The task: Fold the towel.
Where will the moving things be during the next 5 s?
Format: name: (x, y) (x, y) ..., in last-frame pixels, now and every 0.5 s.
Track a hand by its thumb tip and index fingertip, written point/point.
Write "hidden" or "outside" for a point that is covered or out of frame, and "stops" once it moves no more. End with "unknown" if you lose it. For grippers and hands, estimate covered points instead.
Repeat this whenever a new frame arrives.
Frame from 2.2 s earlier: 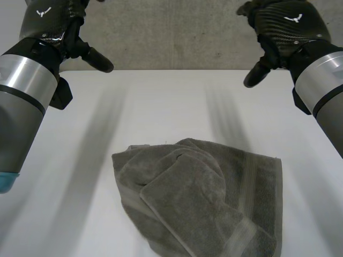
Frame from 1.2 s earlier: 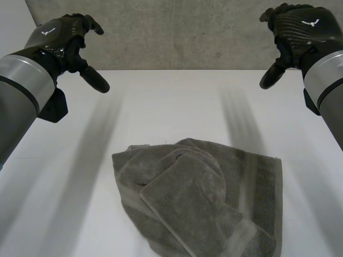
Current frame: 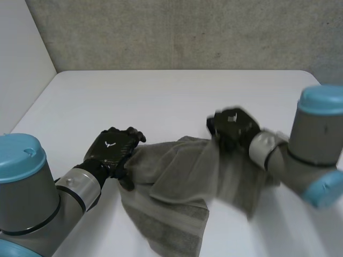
grey towel: (190, 182) (194, 169) (194, 169) (194, 169) (194, 169) (193, 168) (194, 169) (194, 169) (193, 166) (192, 163) (188, 158)
left hand: (130, 187)/(144, 140) (137, 190)/(152, 141) (172, 207)/(192, 157) (211, 198)/(223, 152) (222, 192)/(231, 156) (197, 187)/(207, 160) (193, 180)/(202, 144) (208, 185)/(217, 147) (210, 180)/(217, 152) (195, 166)/(200, 146) (172, 162)/(177, 144)
right hand: (225, 150)/(211, 134) (249, 124)/(233, 85) (264, 167)/(243, 121) (279, 172)/(264, 125) (278, 177)/(263, 130) (272, 175)/(257, 128) (251, 173)/(235, 131) (251, 168)/(236, 126) (254, 167)/(239, 127) (250, 166)/(235, 133) (240, 154)/(229, 128)

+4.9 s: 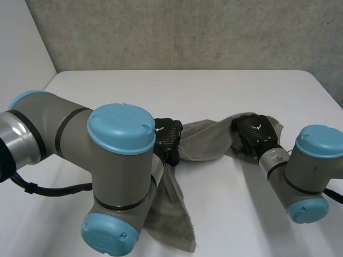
grey towel: (188, 160) (186, 154) (183, 152) (185, 156) (191, 116) (197, 76) (198, 63) (185, 137) (184, 136) (190, 132) (195, 127)
left hand: (174, 163)/(178, 145) (165, 157)/(169, 140) (156, 154)/(160, 139) (144, 158)/(148, 145) (136, 113)/(141, 99) (128, 69)/(134, 53) (122, 59)/(128, 42) (122, 160)/(130, 143) (115, 158)/(123, 138) (112, 156)/(118, 138) (109, 154)/(114, 137)
right hand: (245, 153)/(234, 128) (221, 158)/(210, 126) (212, 149)/(204, 133) (229, 153)/(218, 135) (235, 108)/(223, 91) (240, 63)/(229, 46) (241, 56)/(230, 39) (234, 171)/(221, 151) (251, 164)/(251, 146) (271, 145)/(268, 128) (291, 127)/(286, 111)

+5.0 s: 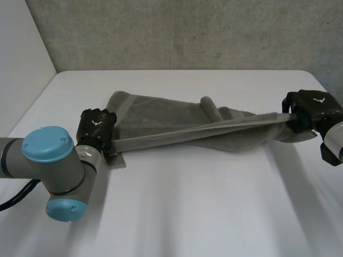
grey towel: (195, 127) (206, 121) (185, 120) (191, 42) (181, 93) (183, 116) (189, 124) (191, 129) (190, 131) stops
left hand: (109, 154)/(114, 137) (95, 136)/(100, 123) (54, 69)/(62, 47) outside (101, 113)/(108, 96) (96, 111)/(102, 96) (89, 109)/(95, 95) (89, 109)/(97, 93) (88, 99)/(95, 67) (93, 114)/(102, 72) (93, 130)/(102, 90)
right hand: (291, 127)/(286, 111) (307, 123)/(300, 106) (314, 101)/(298, 82) outside (264, 119)/(252, 102) (270, 117)/(259, 101) (277, 115)/(268, 100) (279, 116)/(269, 100) (282, 102)/(274, 69) (281, 123)/(271, 78) (279, 150)/(269, 113)

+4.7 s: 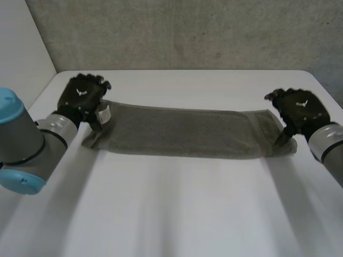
grey towel: (189, 132) (189, 132) (189, 132) (212, 135) (207, 137) (186, 140) (185, 141) (185, 143) (177, 146) (166, 145) (156, 147)
left hand: (98, 129)/(109, 87) (90, 130)/(98, 92) (81, 132)/(87, 95) (70, 127)/(75, 87) (77, 110)/(75, 63) (102, 109)/(102, 61) (122, 114)/(127, 65) (133, 117)/(139, 67) (128, 111)/(132, 61) (119, 104)/(119, 54) (107, 103)/(105, 54)
right hand: (278, 144)/(266, 97) (280, 154)/(270, 123) (284, 158)/(275, 136) (317, 148)/(306, 130) (229, 119)/(211, 97) (189, 129)/(164, 93) (218, 153)/(199, 125) (243, 161)/(225, 141) (207, 154)/(188, 134) (153, 149)/(137, 126) (144, 150)/(129, 128)

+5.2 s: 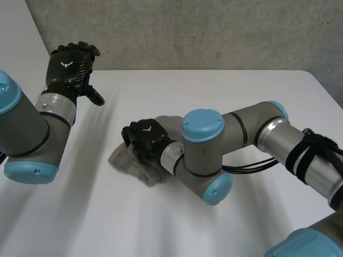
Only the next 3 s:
grey towel: (152, 149) (166, 151) (183, 159) (193, 167) (183, 169) stops
left hand: (101, 103)/(99, 54) (105, 104)/(102, 55) (109, 106)/(107, 56) (113, 109)/(113, 58) (126, 116)/(128, 63) (161, 137)/(164, 87) (167, 171)/(171, 126)
right hand: (139, 157)/(125, 138) (211, 154)/(199, 133) (217, 153)/(203, 132) (214, 165)/(193, 139) (186, 208)/(153, 163) (214, 176)/(194, 128) (210, 173)/(200, 128)

